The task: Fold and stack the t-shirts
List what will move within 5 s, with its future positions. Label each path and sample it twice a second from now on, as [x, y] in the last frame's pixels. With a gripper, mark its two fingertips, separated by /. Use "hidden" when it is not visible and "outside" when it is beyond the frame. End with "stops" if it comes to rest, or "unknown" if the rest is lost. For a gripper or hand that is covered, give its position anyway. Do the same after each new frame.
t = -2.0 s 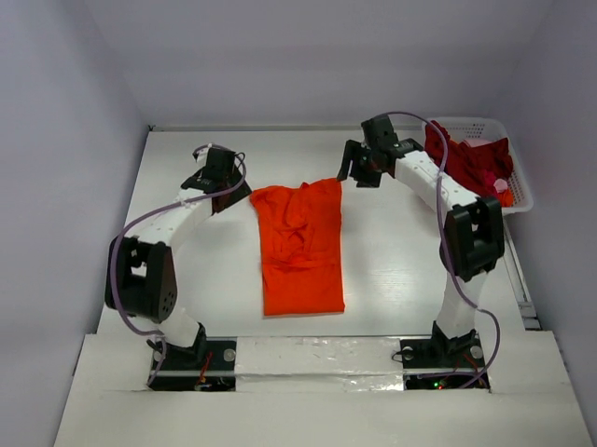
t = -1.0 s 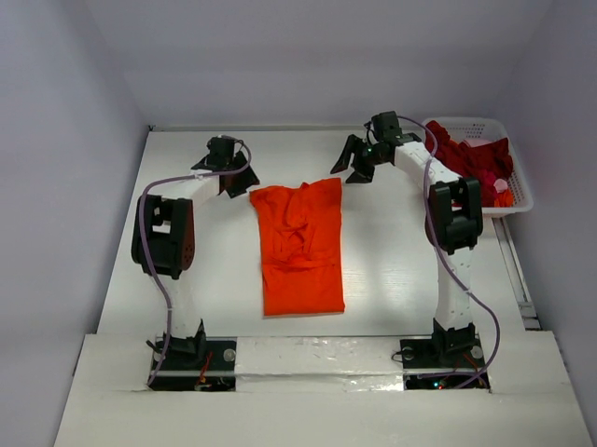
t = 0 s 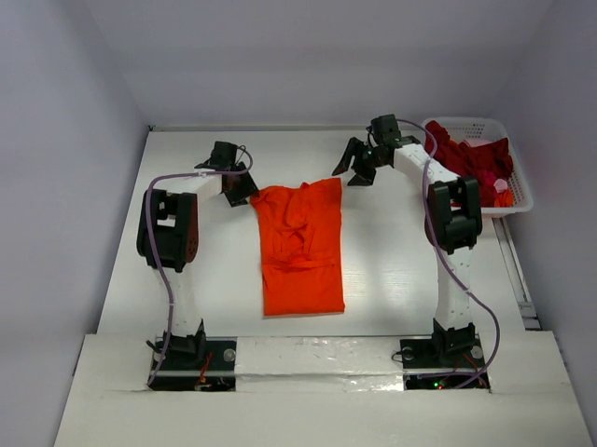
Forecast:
orange t-shirt: [300, 247] [300, 247] [300, 247] [300, 247] [300, 247] [300, 247] [300, 247] [300, 247] [300, 246] [297, 240] [294, 232]
robot's left gripper: [247, 201]/[257, 195] [249, 200]/[259, 194] [250, 200]/[259, 194] [250, 197]/[259, 191] [250, 198]/[259, 192] [250, 198]/[258, 193] [254, 200]/[256, 199] [255, 199]/[256, 198] [254, 192]/[255, 191] [250, 183]/[252, 182] [246, 176]/[247, 175]
robot's right gripper: [333, 175]/[347, 184] [333, 185]/[348, 193] [330, 180]/[345, 188] [335, 184]/[339, 187] [334, 185]/[335, 185] [334, 185]/[335, 185] [334, 185]/[335, 185] [333, 186]/[333, 186] [333, 184]/[333, 184] [331, 172]/[331, 172] [331, 169]/[331, 169]

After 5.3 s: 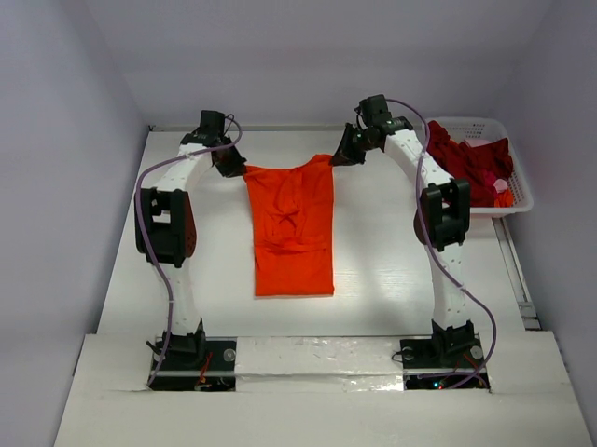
orange t-shirt: [292, 228] [291, 230] [290, 232] [289, 234] [288, 238] [288, 243] [288, 246] [288, 246] [287, 248] [287, 252] [288, 255]
robot's left gripper: [245, 173]/[246, 171] [245, 174]/[247, 173] [240, 178]/[242, 177] [238, 179]/[240, 178] [236, 195]/[238, 193] [235, 195]/[237, 194] [238, 206]/[240, 205] [239, 200]/[241, 199] [242, 195]/[243, 193] [242, 209]/[244, 208] [243, 213]/[245, 212]
robot's right gripper: [330, 164]/[330, 164] [330, 181]/[331, 181] [330, 182]/[330, 182] [328, 197]/[328, 197] [328, 203]/[328, 204] [329, 211]/[330, 211] [330, 216]/[330, 216] [329, 219]/[329, 219] [331, 228]/[331, 228] [334, 239]/[334, 239] [336, 245]/[336, 245]

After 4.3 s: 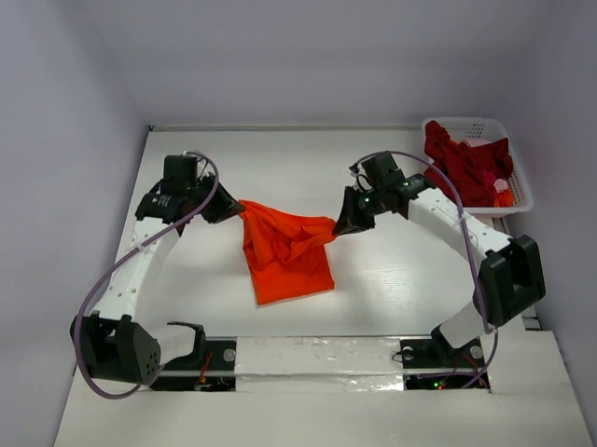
orange t-shirt: [287, 251] [287, 253] [288, 258] [291, 263] [290, 267] [291, 268] stops
robot's left gripper: [241, 209]/[243, 207] [244, 209]/[246, 208] [241, 223]/[242, 222] [239, 252]/[240, 250] [234, 272]/[236, 270] [240, 273]/[242, 272] [233, 281]/[247, 267] [240, 266]/[242, 264] [254, 253]/[255, 252] [272, 249]/[273, 248] [273, 258]/[274, 257]
robot's right gripper: [333, 233]/[333, 234] [335, 241]/[335, 241] [338, 250]/[338, 250] [340, 257]/[341, 257] [344, 272]/[344, 272] [342, 272]/[343, 272] [333, 272]/[351, 275] [340, 257]/[343, 257] [306, 253]/[306, 253] [291, 257]/[291, 257] [286, 267]/[286, 267]

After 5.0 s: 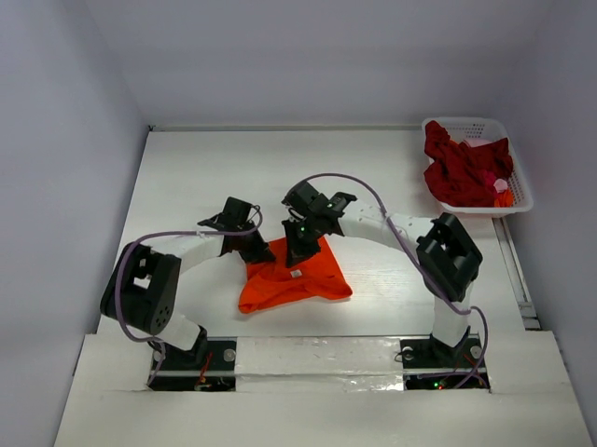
orange t-shirt: [293, 271] [298, 265] [287, 248] [285, 243] stops
robot's left gripper: [273, 258]/[274, 257] [283, 247]/[284, 246] [272, 229]/[273, 228] [270, 227]/[271, 226] [269, 227]/[271, 226] [269, 227]/[270, 226] [269, 224]/[270, 222] [269, 225]/[270, 224] [270, 223]/[271, 222] [271, 221]/[272, 219] [267, 212]/[268, 210]
robot's right gripper: [286, 267]/[286, 267] [282, 272]/[282, 272] [282, 275]/[282, 275] [264, 247]/[264, 247] [277, 234]/[277, 234] [283, 238]/[283, 238] [282, 234]/[282, 234] [276, 239]/[276, 239] [276, 247]/[276, 247] [281, 266]/[281, 266] [290, 282]/[290, 282]

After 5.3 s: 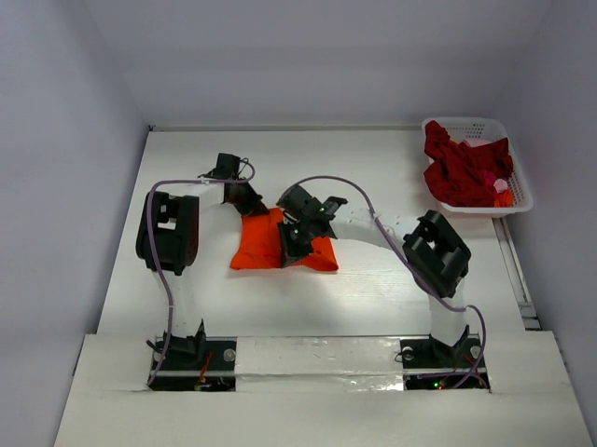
orange t-shirt: [284, 239] [284, 239] [284, 239] [284, 239] [284, 239] [282, 244] [280, 251] stops
robot's left gripper: [267, 212]/[268, 211] [267, 212]/[268, 211] [267, 212]/[268, 211] [267, 212]/[268, 211] [267, 212]/[268, 211] [266, 212]/[267, 211] [261, 203]/[262, 202] [248, 202]/[250, 201] [234, 197]/[235, 195] [246, 229]/[247, 228] [252, 234]/[254, 233]
robot's right gripper: [280, 267]/[280, 267] [267, 245]/[267, 245] [269, 232]/[269, 232] [270, 238]/[270, 238] [263, 247]/[263, 247] [264, 268]/[264, 268] [263, 292]/[263, 292] [262, 289]/[262, 289] [270, 252]/[270, 252] [294, 240]/[294, 240] [300, 251]/[300, 251]

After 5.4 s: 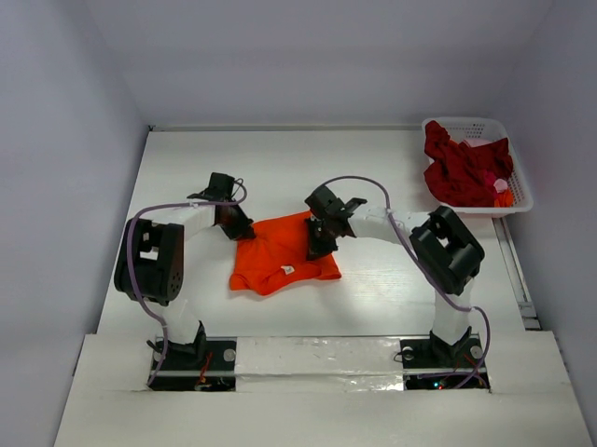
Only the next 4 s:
robot's left gripper: [253, 236]/[254, 235] [252, 224]/[254, 223] [249, 216]/[250, 215] [246, 204]/[247, 203] [252, 237]/[253, 236] [257, 233]/[259, 232] [258, 231]/[260, 230] [258, 228]/[260, 227] [253, 226]/[254, 225]
robot's right gripper: [307, 260]/[307, 260] [309, 265]/[309, 265] [313, 263]/[313, 263] [312, 263]/[312, 263] [312, 263]/[312, 263] [317, 268]/[317, 268] [315, 273]/[315, 273] [317, 286]/[317, 286] [314, 290]/[314, 290]

